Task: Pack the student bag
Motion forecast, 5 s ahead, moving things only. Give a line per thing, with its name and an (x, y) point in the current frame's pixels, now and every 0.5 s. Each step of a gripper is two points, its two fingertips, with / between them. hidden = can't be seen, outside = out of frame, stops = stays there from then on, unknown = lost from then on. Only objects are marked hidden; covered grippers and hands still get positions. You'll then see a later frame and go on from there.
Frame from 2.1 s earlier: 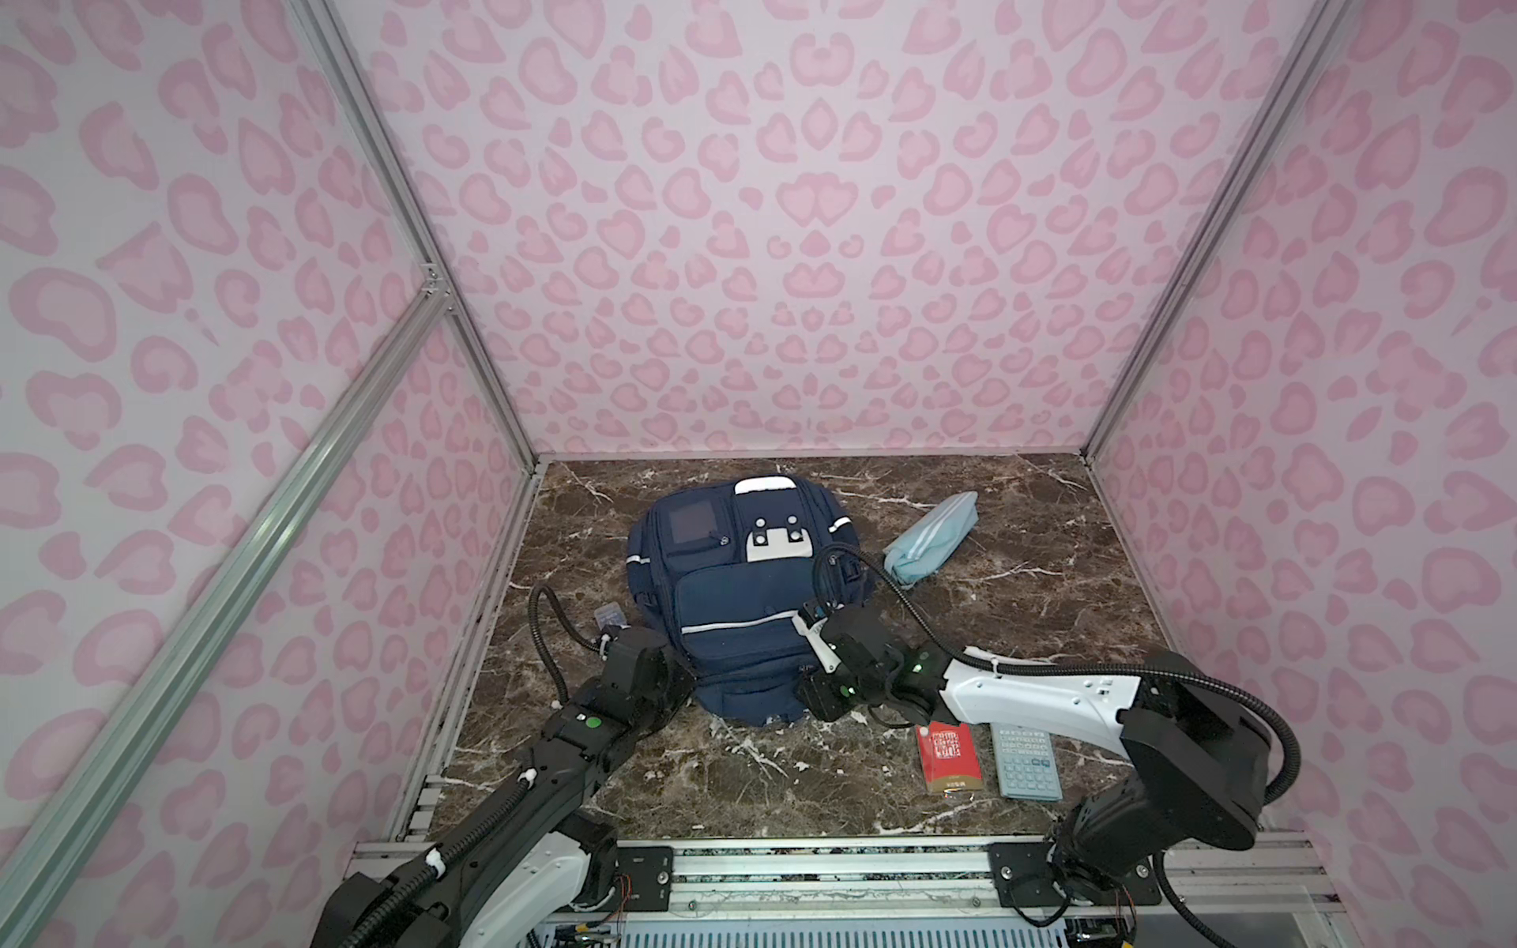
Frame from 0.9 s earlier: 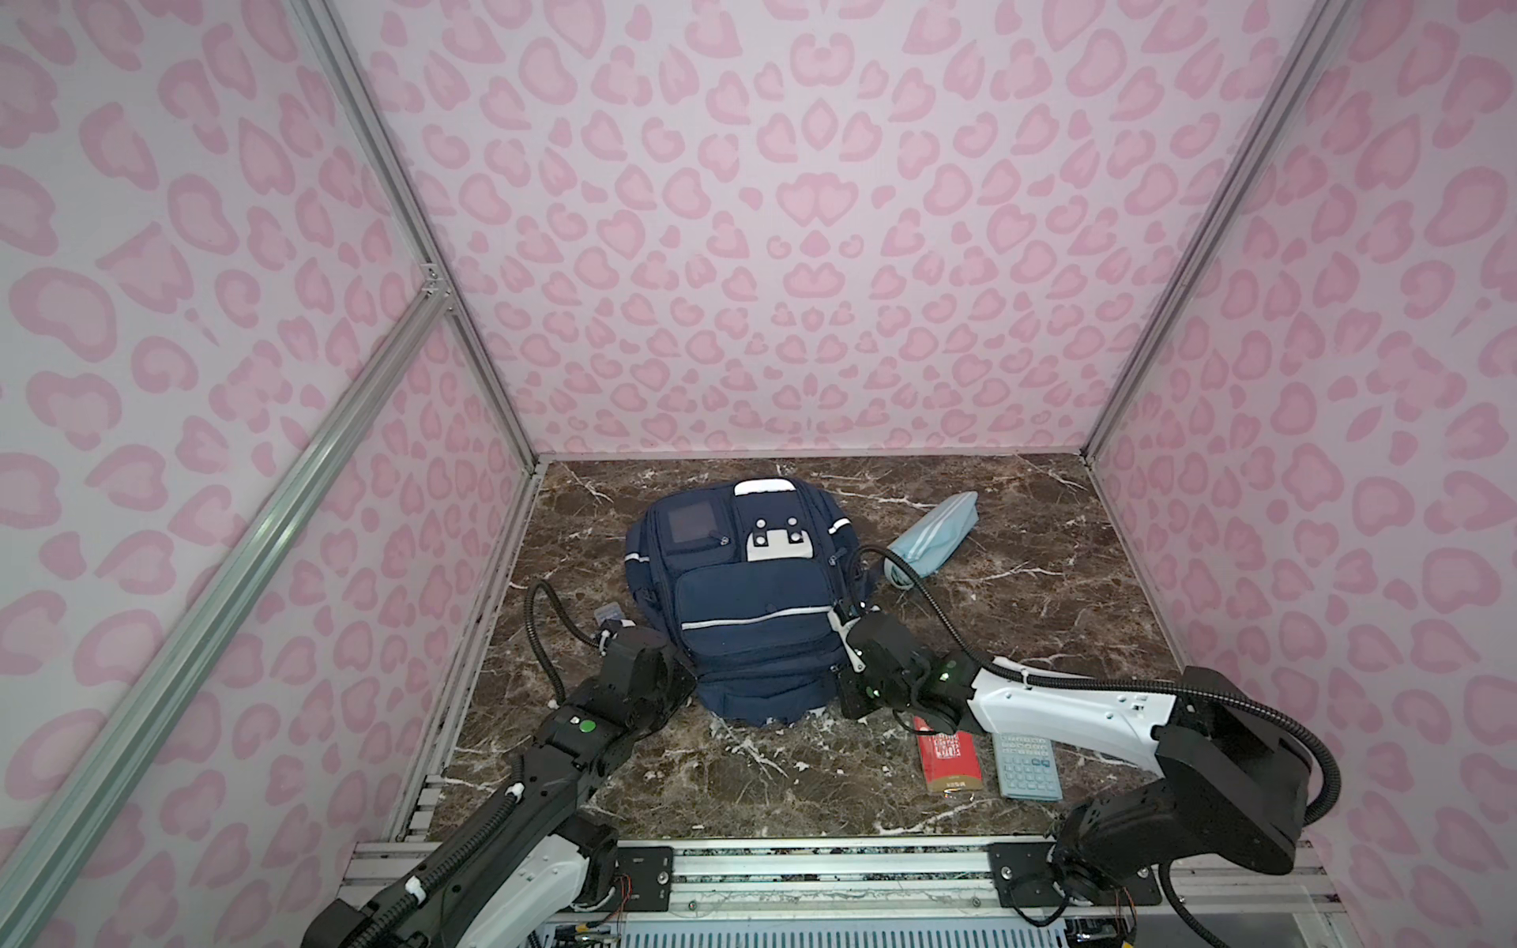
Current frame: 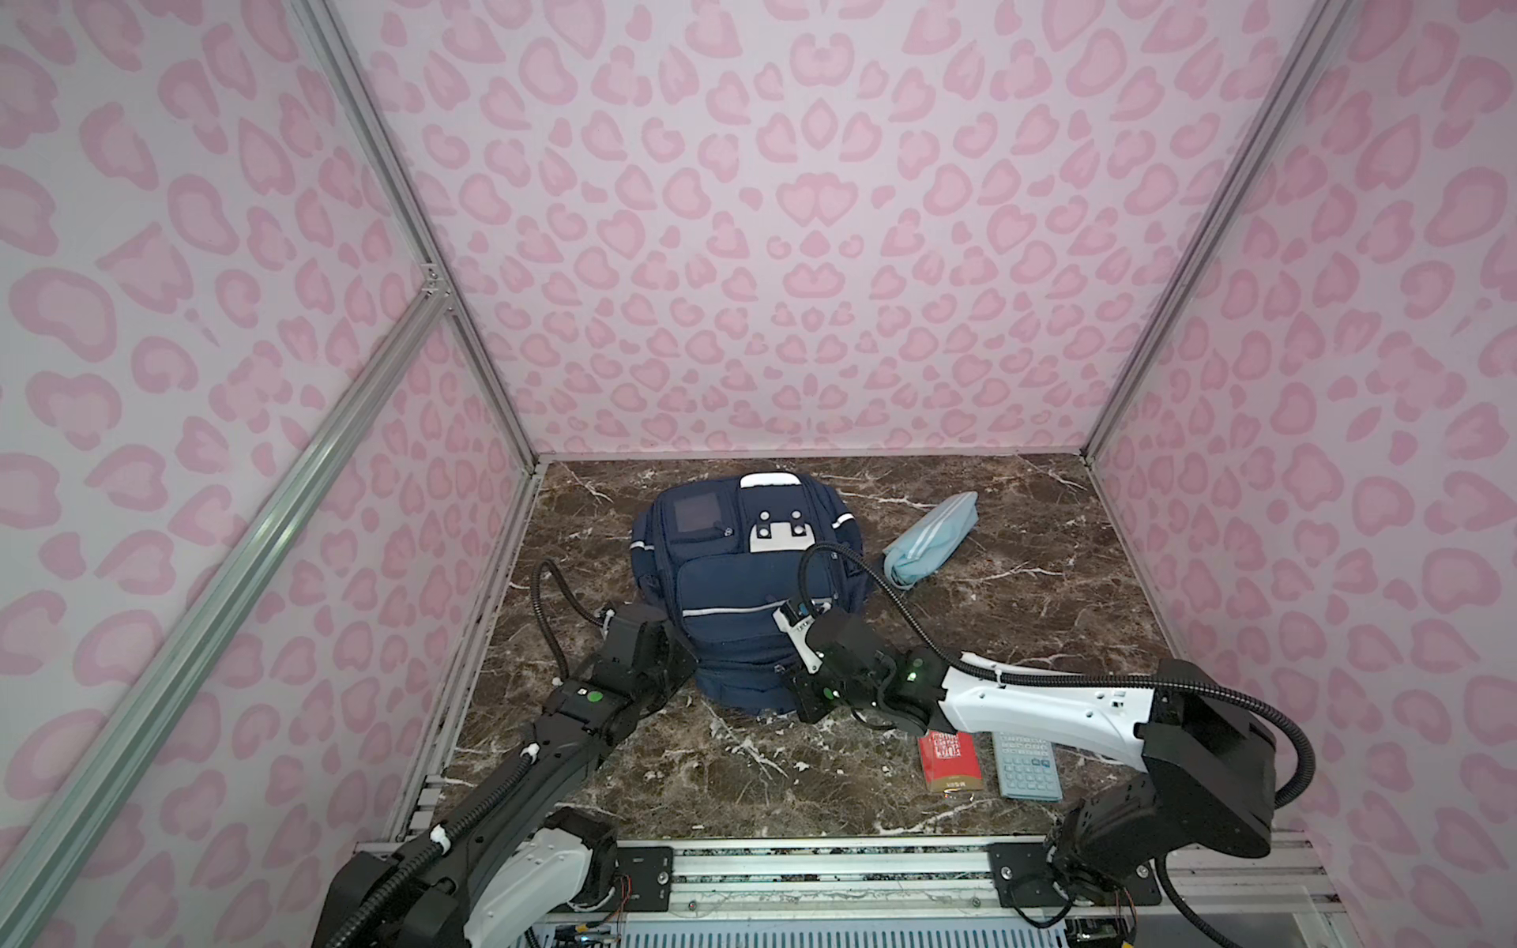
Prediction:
robot's left gripper: (687, 652)/(688, 650) (677, 646)/(679, 644) (619, 609)/(647, 587) (699, 690)/(722, 658) (715, 667)/(716, 665) (706, 655)/(708, 653) (709, 648)/(711, 647) (713, 650)/(715, 650) (689, 643)/(691, 642) (673, 592)/(683, 587) (655, 570)/(704, 551)
robot's right gripper: (784, 677)/(785, 677) (867, 662)/(868, 662) (782, 685)/(782, 684) (759, 690)/(759, 690) (802, 673)/(803, 673) (859, 628)/(860, 627) (865, 634)/(867, 633) (824, 581)/(861, 570) (810, 581)/(833, 574) (814, 618)/(834, 611) (824, 655)/(853, 626)

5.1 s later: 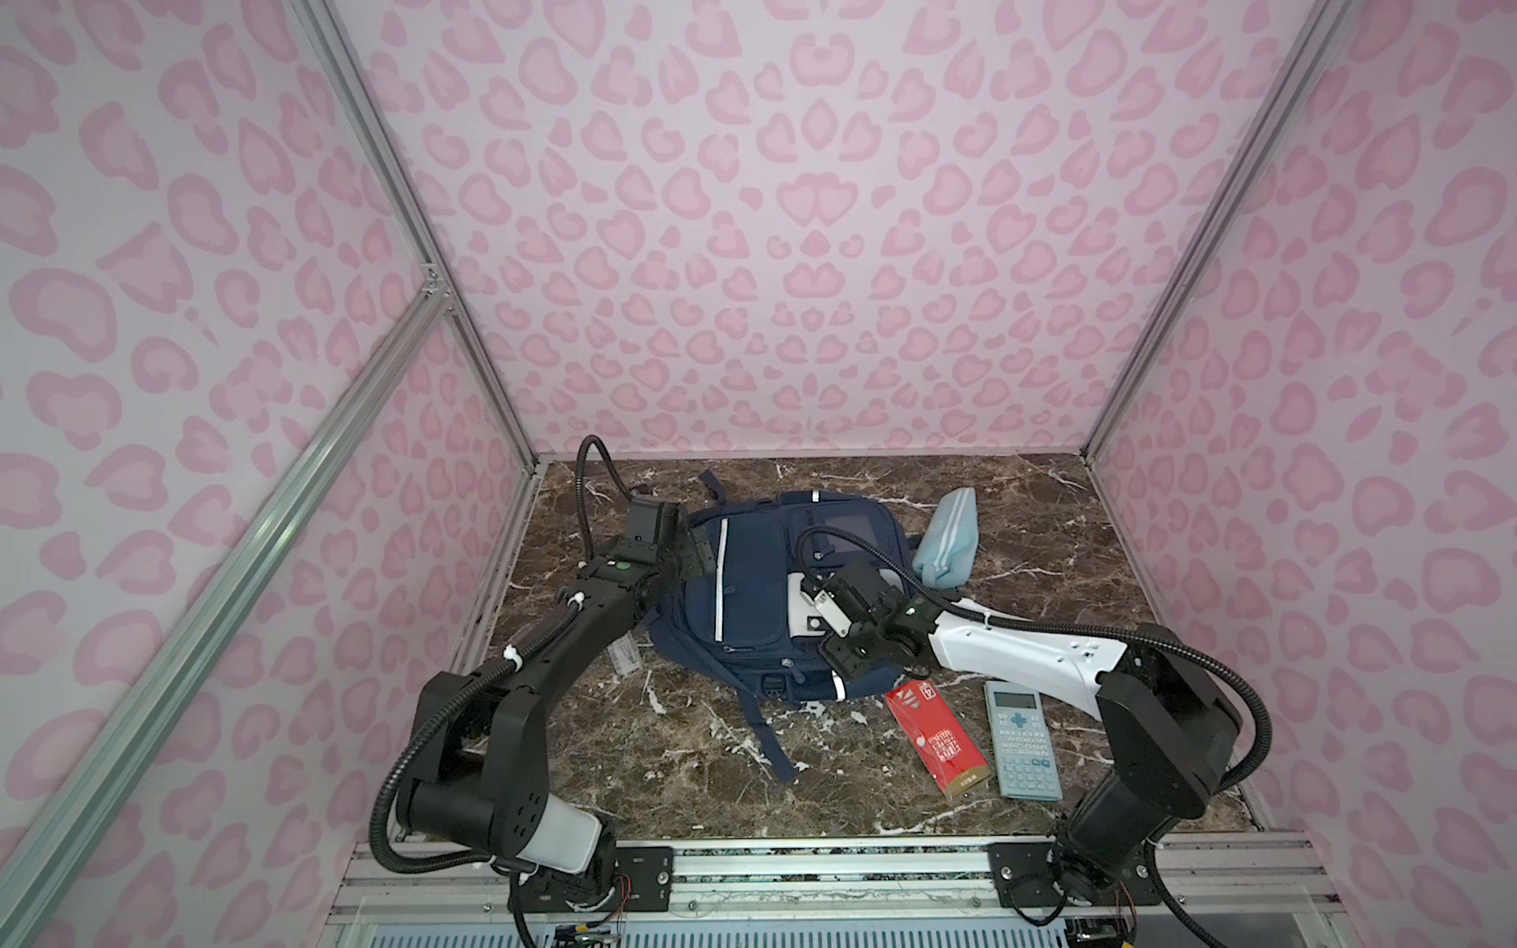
robot's left gripper: (651, 567)/(702, 547) (733, 623)/(763, 614) (776, 646)/(799, 645) (769, 667)/(791, 665) (783, 663)/(785, 663) (729, 650)/(731, 650) (744, 660)/(746, 660) (732, 662)/(733, 661) (689, 639)/(691, 638) (732, 657)/(733, 656) (756, 662)/(758, 662)
robot's right gripper: (824, 656)/(852, 626) (827, 649)/(831, 644) (822, 632)/(822, 632) (825, 628)/(825, 628) (832, 628)/(832, 628) (854, 614)/(854, 613) (787, 664)/(813, 631) (772, 663)/(773, 661) (795, 642)/(796, 640) (788, 681)/(825, 633) (776, 674)/(790, 654)

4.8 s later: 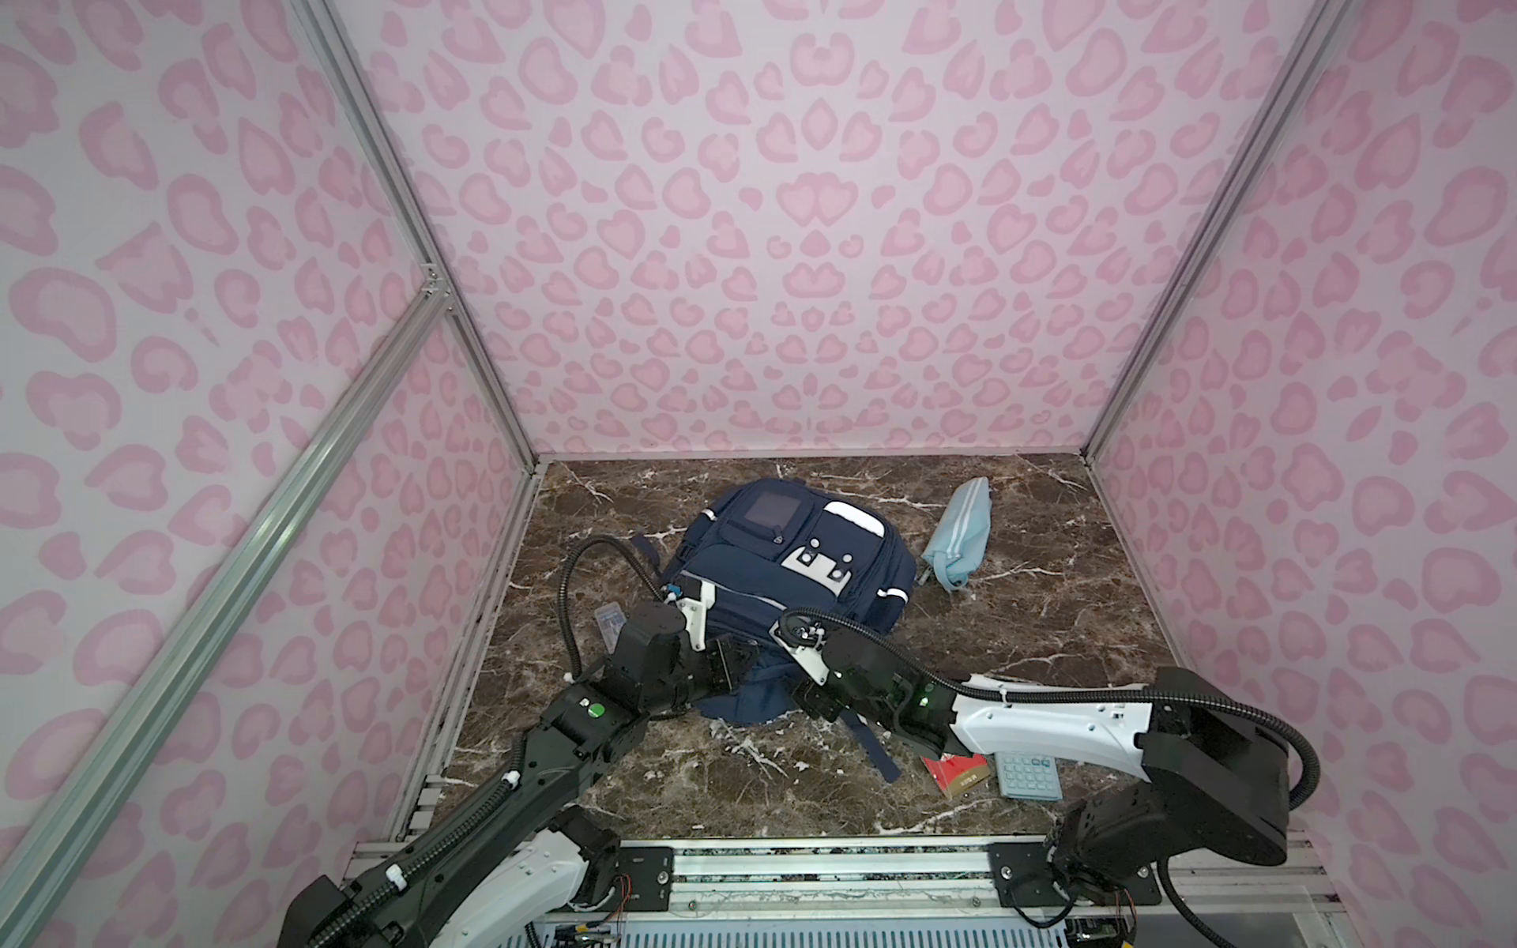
robot's left gripper: (755, 655)/(757, 654) (728, 650)/(730, 649) (697, 648)/(699, 648) (754, 664)/(755, 663) (765, 662)/(767, 662) (727, 644)/(728, 643) (727, 630)/(729, 630) (758, 665)/(760, 664) (741, 662)/(743, 661) (723, 642)/(726, 641) (675, 628)/(726, 615)
robot's right gripper: (779, 677)/(807, 638) (786, 666)/(788, 664) (842, 639)/(849, 632) (825, 651)/(854, 622) (794, 652)/(799, 644) (812, 648)/(812, 647) (828, 618)/(828, 617) (806, 665)/(828, 633) (790, 653)/(791, 651) (808, 643)/(808, 642) (811, 642)/(854, 596)

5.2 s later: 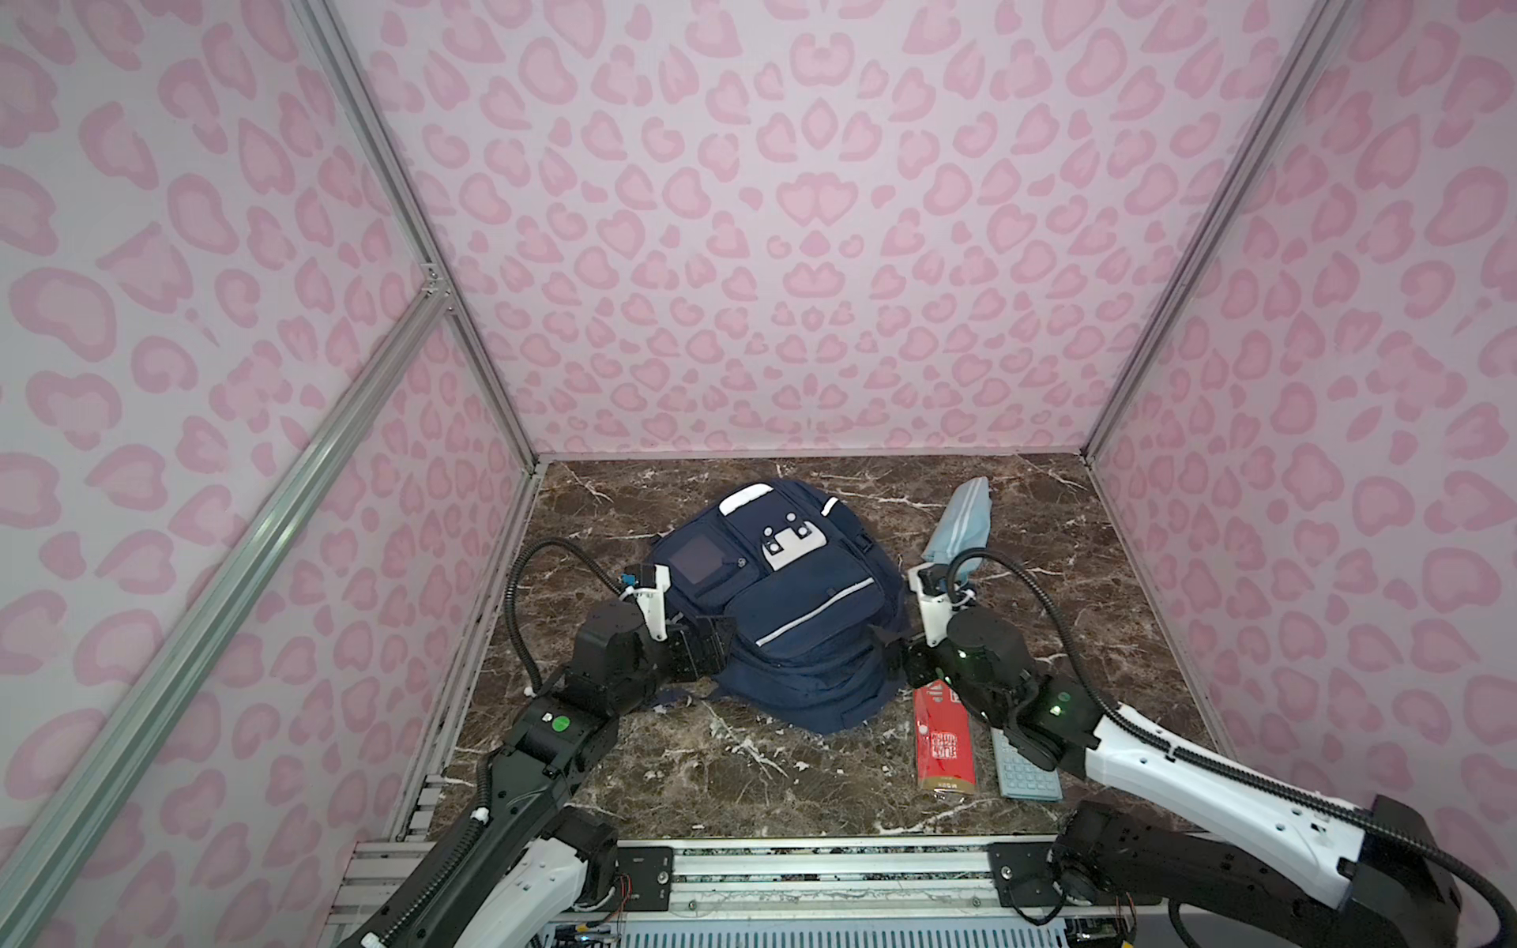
small clear plastic case: hidden hidden hidden hidden hidden hidden hidden (768, 737) hidden hidden (837, 720)
robot's left gripper: (684, 632)/(733, 622) (627, 649)/(680, 621) (578, 662)/(628, 628) (605, 662)/(631, 645) (642, 688)/(663, 675) (716, 738)/(740, 731) (746, 741)/(795, 732) (683, 680)/(730, 664) (648, 674)/(700, 657) (673, 638)/(723, 629) (773, 596)/(817, 611)
robot's right gripper: (866, 627)/(923, 604) (899, 659)/(955, 653) (871, 658)/(924, 647) (861, 659)/(914, 642) (864, 660)/(916, 643) (837, 687)/(886, 663) (805, 740)/(849, 707) (756, 758)/(803, 720) (744, 748)/(784, 721) (767, 737)/(790, 723) (857, 681)/(884, 671)

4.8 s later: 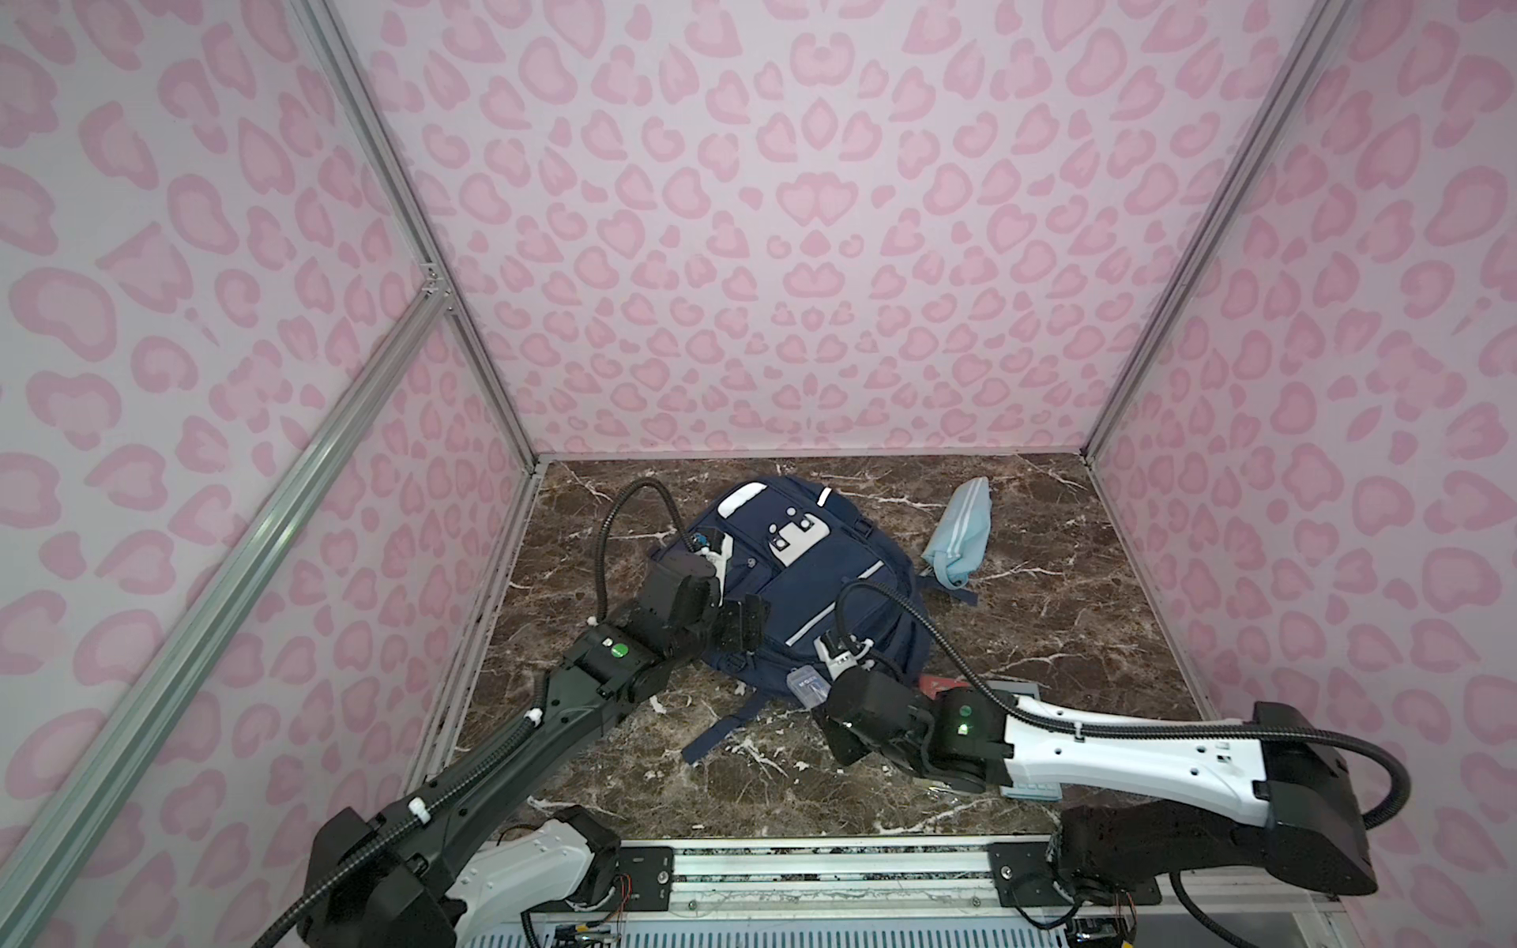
light blue pencil pouch: (958, 533) (958, 533) (958, 533) (958, 533) (958, 533) (958, 533) (958, 533) (958, 533) (957, 534) (956, 535) (925, 564)
small clear plastic case: (815, 697) (870, 756) (867, 757) (863, 758) (907, 712) (962, 654) (934, 664) hidden hidden hidden hidden
robot's left gripper: (718, 605)/(767, 608) (805, 594)/(843, 613) (799, 611)/(838, 626) (784, 628)/(822, 642) (791, 625)/(831, 644) (834, 610)/(872, 640) (835, 595)/(837, 596) (813, 570)/(814, 570) stops
robot's right gripper: (812, 711)/(838, 698) (890, 686)/(919, 679) (864, 755)/(906, 725) (842, 785)/(868, 756) (851, 752)/(867, 737) (944, 650)/(965, 648) (915, 654)/(933, 653) (809, 597)/(823, 599) (799, 594)/(830, 604) (891, 547)/(941, 561) (952, 528)/(981, 540)

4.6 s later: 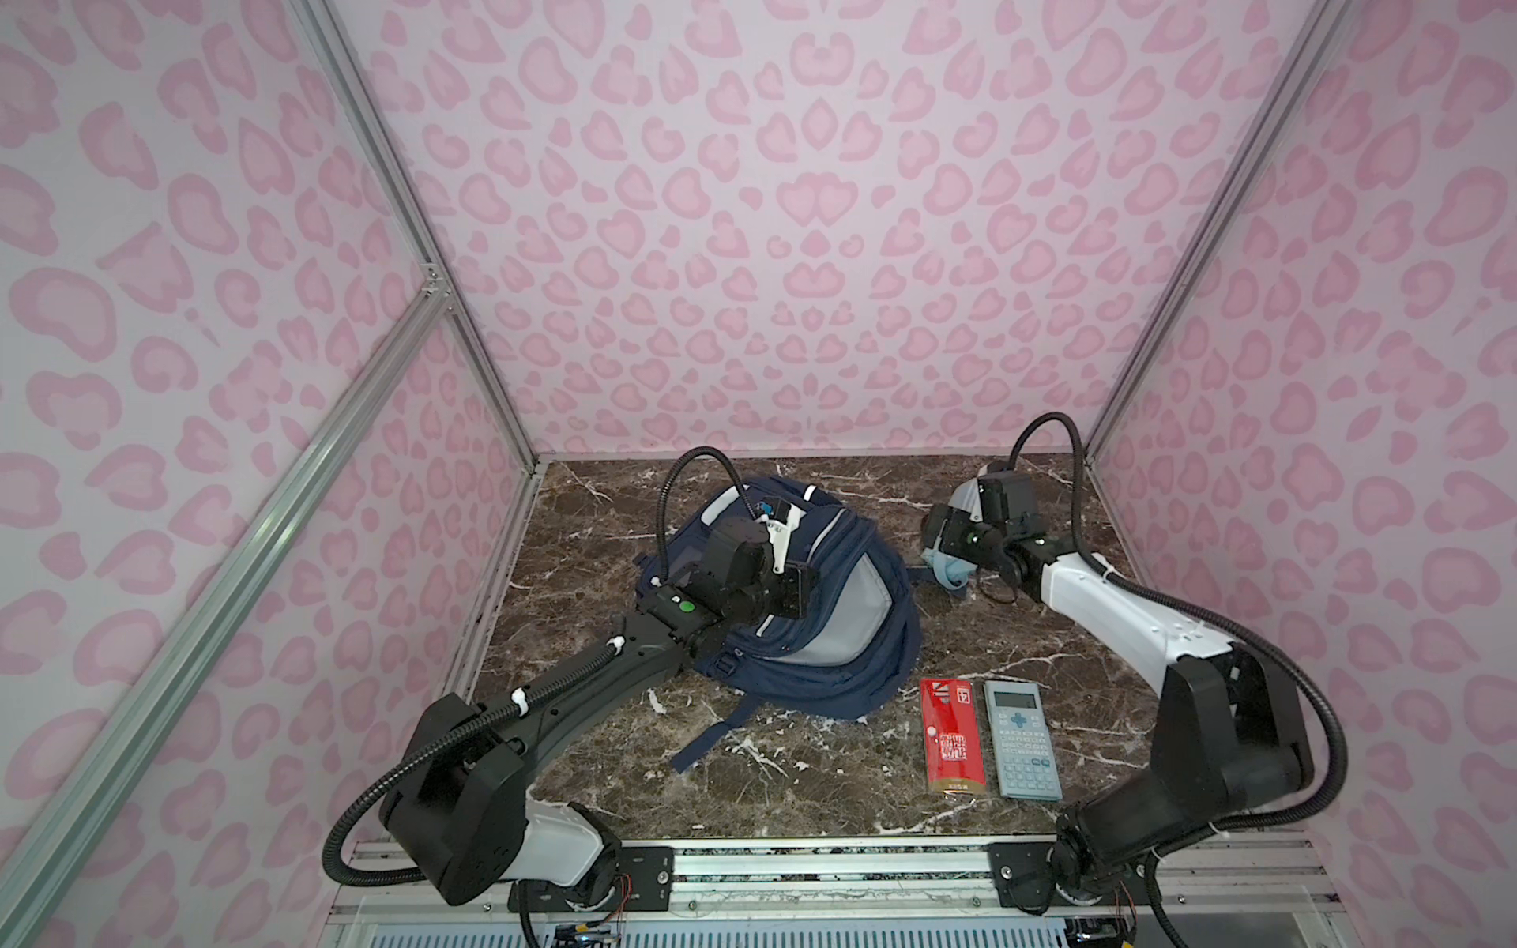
navy blue backpack: (785, 597) (784, 597) (783, 597) (782, 597) (785, 597) (777, 597) (758, 599) stops
light blue pencil pouch: (955, 536) (918, 571) (880, 607) (823, 640) hidden hidden hidden hidden hidden hidden hidden
robot's left gripper: (815, 577)/(817, 577) (817, 578)/(819, 578) (816, 572)/(818, 572) (820, 561)/(822, 561) (819, 558)/(821, 558) (808, 584)/(810, 584) (769, 600)/(804, 607) (862, 686)/(895, 691) (895, 710)/(911, 712) stops
robot's right gripper: (921, 523)/(972, 540) (957, 533)/(971, 539) (919, 556)/(919, 556) (799, 597)/(799, 597) (760, 579)/(788, 584) (834, 630)/(869, 633) (930, 696)/(987, 711) (940, 716)/(986, 729) (930, 717)/(968, 728) (926, 716)/(950, 725) (935, 722)/(935, 722)

